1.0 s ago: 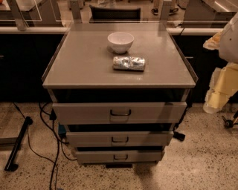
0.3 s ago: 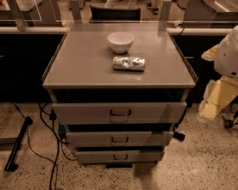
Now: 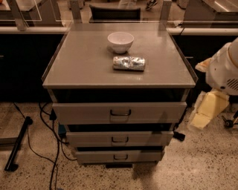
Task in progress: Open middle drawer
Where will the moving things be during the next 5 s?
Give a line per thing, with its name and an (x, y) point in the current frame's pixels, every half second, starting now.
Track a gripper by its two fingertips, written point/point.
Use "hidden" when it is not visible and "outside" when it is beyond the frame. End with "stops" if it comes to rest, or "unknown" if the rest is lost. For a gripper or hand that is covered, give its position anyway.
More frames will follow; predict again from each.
robot gripper: (196, 68)/(192, 129) (184, 85)/(176, 143) (172, 101)/(165, 156) (172, 102)/(167, 157) (173, 106)/(171, 158) (175, 110)/(175, 158) (175, 113)/(176, 160) (171, 122)/(173, 167) (166, 131)/(168, 173) (164, 131)/(166, 172) (161, 128)/(162, 169)

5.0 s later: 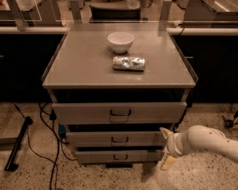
gray drawer with metal handle: (120, 137) (120, 137) (120, 137) (120, 137) (120, 137) (120, 137) (120, 137) (120, 137) (120, 137) (120, 139) (120, 143)
robot gripper: (161, 128)/(162, 169) (156, 126)/(158, 166) (152, 125)/(153, 162) (151, 124)/(151, 160) (150, 124)/(150, 158) (150, 125)/(150, 159) (150, 127)/(151, 160) (150, 128)/(152, 162) (150, 130)/(153, 164) (151, 132)/(155, 167) (154, 137)/(159, 172)

